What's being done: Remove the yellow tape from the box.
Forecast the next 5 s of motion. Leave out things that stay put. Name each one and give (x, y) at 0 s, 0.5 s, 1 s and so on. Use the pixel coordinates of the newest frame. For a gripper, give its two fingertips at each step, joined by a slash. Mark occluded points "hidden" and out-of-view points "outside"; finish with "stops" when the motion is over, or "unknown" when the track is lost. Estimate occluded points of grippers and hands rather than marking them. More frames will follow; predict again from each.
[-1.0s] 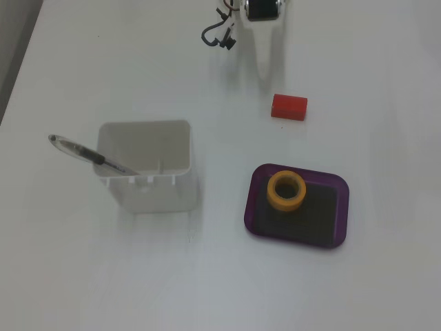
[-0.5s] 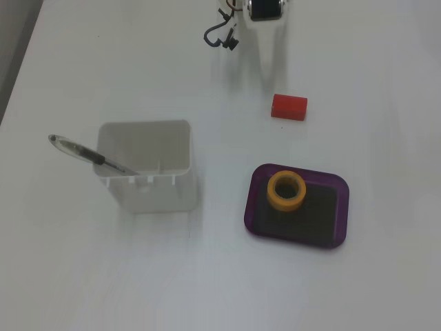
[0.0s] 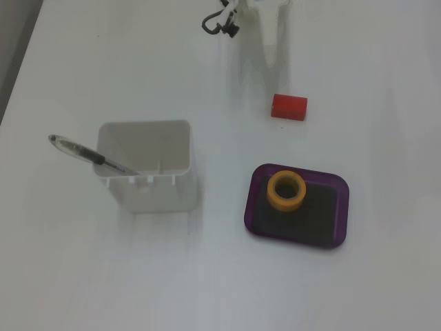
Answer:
yellow tape roll: (287, 190) (287, 190) (287, 190) (284, 190) (279, 178) (267, 126) (234, 103) (239, 99) stops
gripper: (270, 63)/(270, 63) (274, 120)/(281, 126) (276, 174)/(283, 183) (277, 175)/(277, 176) (280, 176)/(281, 177) (247, 112)/(247, 113) (233, 90)/(234, 91) (235, 87)/(235, 88) (235, 82)/(238, 93) (240, 66)/(238, 63) (243, 76)/(241, 79)

